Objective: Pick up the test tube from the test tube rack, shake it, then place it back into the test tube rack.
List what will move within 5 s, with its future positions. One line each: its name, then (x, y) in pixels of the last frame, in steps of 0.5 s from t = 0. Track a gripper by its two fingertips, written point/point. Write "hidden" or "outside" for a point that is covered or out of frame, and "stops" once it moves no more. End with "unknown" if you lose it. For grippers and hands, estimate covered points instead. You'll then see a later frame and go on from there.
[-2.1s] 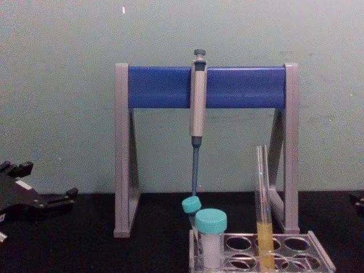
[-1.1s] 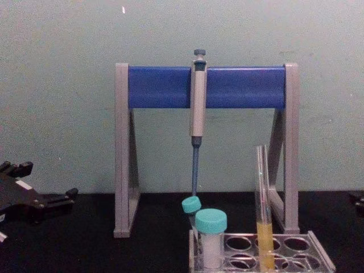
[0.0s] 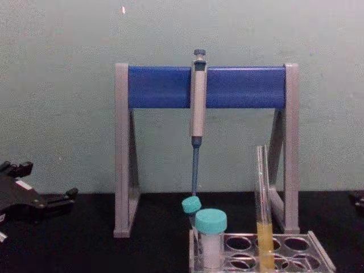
glass test tube with yellow liquid: (264, 218) (264, 218) (264, 218) (264, 218) (264, 218) (264, 218) (264, 218) (264, 218) (260, 218) (261, 216) (266, 204)
robot's right gripper: (354, 195)/outside (353, 194)/outside (332, 201)/outside (287, 213)/(325, 193) (251, 203)/(289, 188) (230, 196)/(267, 184) (229, 196)/(266, 184) (235, 193)/(260, 185) (245, 191)/(254, 188) (245, 191)/(254, 188) (251, 180)/(260, 176)

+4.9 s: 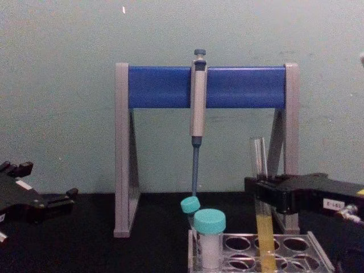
glass test tube with yellow liquid: (263, 210) (273, 178) (275, 142) (273, 134) (286, 132) (313, 150) (284, 163) (258, 140) (274, 136) (288, 136) (306, 150)
robot's right gripper: (249, 183)/(258, 180) (262, 152)/(271, 149) (265, 111)/(274, 109) (261, 107)/(270, 105) (275, 107)/(284, 104) (302, 122)/(310, 118) (271, 131)/(280, 127) (247, 113)/(256, 110) (265, 110)/(273, 108) (278, 111)/(287, 108) (303, 121)/(312, 118)

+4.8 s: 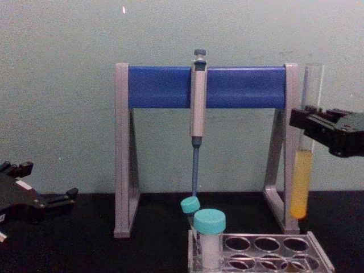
glass test tube with yellow liquid: (306, 141) (307, 164) (278, 152) (269, 144) (286, 143) (298, 142) (288, 138) (278, 134) (276, 129) (283, 131) (282, 133)
robot's right gripper: (295, 114)/(304, 111) (294, 135)/(302, 131) (253, 129)/(261, 126) (259, 114)/(268, 112) (270, 117)/(279, 114) (296, 119)/(305, 116) (277, 144)/(285, 140) (244, 120)/(253, 117) (267, 106)/(276, 103) (274, 106)/(283, 104) (272, 108)/(282, 105)

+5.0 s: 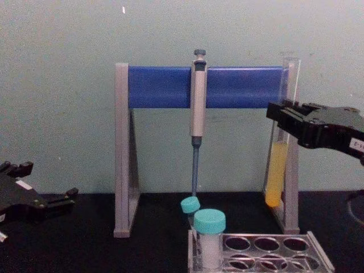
glass test tube with yellow liquid: (282, 133) (283, 133) (282, 143) (279, 155) (276, 167) (273, 178) (274, 193) (273, 205) (271, 215) (271, 218) (270, 218)
robot's right gripper: (272, 108)/(282, 105) (274, 107)/(283, 105) (281, 110)/(289, 108) (272, 129)/(280, 126) (266, 141)/(273, 137) (263, 152)/(270, 148) (264, 167)/(271, 163) (263, 178)/(270, 174) (262, 189)/(270, 185) (260, 194)/(268, 190) (260, 194)/(268, 190)

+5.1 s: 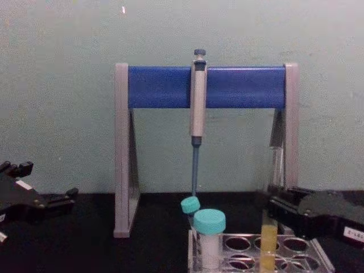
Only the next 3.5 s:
robot's right gripper: (259, 195)/(268, 190) (250, 199)/(274, 185) (246, 201)/(279, 183) (277, 191)/(309, 174) (331, 186)/outside (327, 231)/outside (323, 249)/outside (323, 248)/outside

